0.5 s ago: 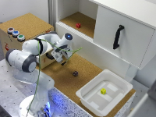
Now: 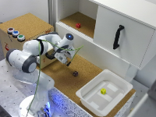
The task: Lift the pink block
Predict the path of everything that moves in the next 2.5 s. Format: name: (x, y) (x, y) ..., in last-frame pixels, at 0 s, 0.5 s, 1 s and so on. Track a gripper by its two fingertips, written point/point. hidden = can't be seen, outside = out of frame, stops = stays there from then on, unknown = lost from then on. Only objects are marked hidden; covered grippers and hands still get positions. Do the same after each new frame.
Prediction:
gripper: (67, 56)/(60, 51) (67, 51)/(60, 47) (67, 37)/(60, 34) (69, 30)/(62, 27) (77, 26)/(70, 23) (82, 25)/(75, 23)

